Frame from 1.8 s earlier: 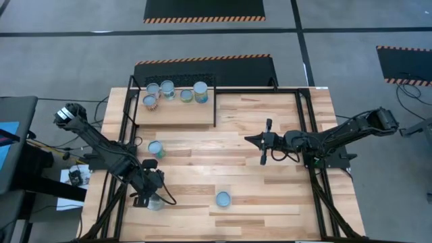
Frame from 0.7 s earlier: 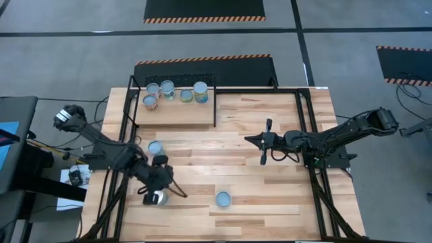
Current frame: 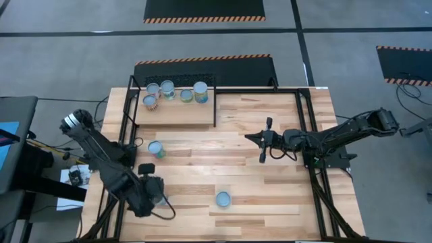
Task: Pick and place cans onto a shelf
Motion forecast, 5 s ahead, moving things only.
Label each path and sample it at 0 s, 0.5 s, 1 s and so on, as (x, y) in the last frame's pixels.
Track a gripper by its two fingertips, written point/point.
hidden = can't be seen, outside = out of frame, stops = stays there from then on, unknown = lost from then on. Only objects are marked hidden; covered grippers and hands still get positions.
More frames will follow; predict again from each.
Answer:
tall blue and yellow can: (161, 198) hidden hidden hidden (167, 184) (184, 153) (200, 122) (202, 112) (204, 109) stops
robot's left gripper: (157, 189)/(156, 195) (158, 198)/(158, 201) (158, 194)/(158, 203) (159, 194)/(159, 199) (166, 191)/(166, 191) (183, 159)/(183, 159) (195, 124)/(195, 124) (198, 112)/(198, 112) (201, 108)/(201, 108) stops

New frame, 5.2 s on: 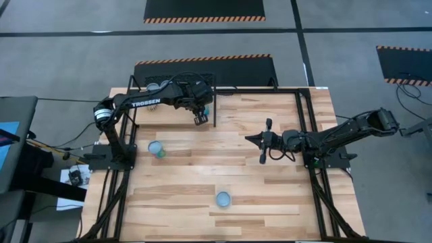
green and pink can: (157, 149) (157, 149) (157, 149) hidden hidden hidden (167, 114) (167, 112) (167, 107) (167, 103) (167, 103)
robot's left gripper: (201, 105)/(202, 106) (200, 105)/(200, 106) (181, 128)/(181, 128) (162, 153)/(163, 154) (157, 147)/(160, 153) (159, 149)/(160, 150) (170, 128)/(170, 128) (168, 107)/(168, 107) (169, 104)/(169, 104) (170, 102)/(171, 103) (171, 100)/(172, 101)

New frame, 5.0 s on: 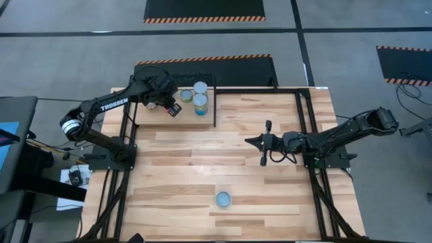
short teal can: (223, 199) (223, 199) (223, 199) (223, 199) (223, 199) (221, 195) (211, 172) (200, 148) (194, 133) (189, 118) hidden
robot's left gripper: (171, 100)/(172, 101) (177, 103)/(178, 104) (201, 163)/(201, 163) (216, 193)/(216, 193) (220, 199)/(218, 203) (220, 199)/(218, 203) (220, 197)/(220, 198) (202, 154)/(202, 154) (191, 120)/(191, 120) (188, 111)/(188, 111) (190, 112)/(190, 112)

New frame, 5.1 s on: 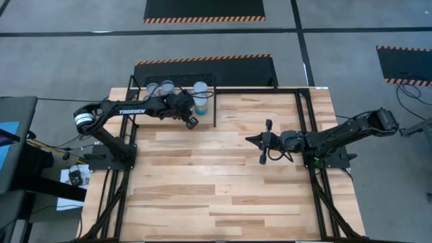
robot's left gripper: (190, 112)/(190, 113) (191, 112)/(191, 112) (189, 110)/(191, 112) (190, 106)/(191, 108) (187, 115)/(187, 116) (191, 140)/(191, 140) (183, 146)/(183, 146) (171, 145)/(171, 145) (168, 141)/(168, 141) (169, 137)/(169, 137) (169, 134)/(169, 134)
robot's right gripper: (245, 139)/(246, 138) (245, 139)/(246, 138) (245, 139)/(246, 138) (245, 139)/(246, 138) (245, 139)/(246, 138) (245, 139)/(246, 138) (246, 140)/(246, 139) (256, 142)/(256, 141) (269, 136)/(269, 136) (270, 131)/(270, 130) (269, 131)/(269, 130)

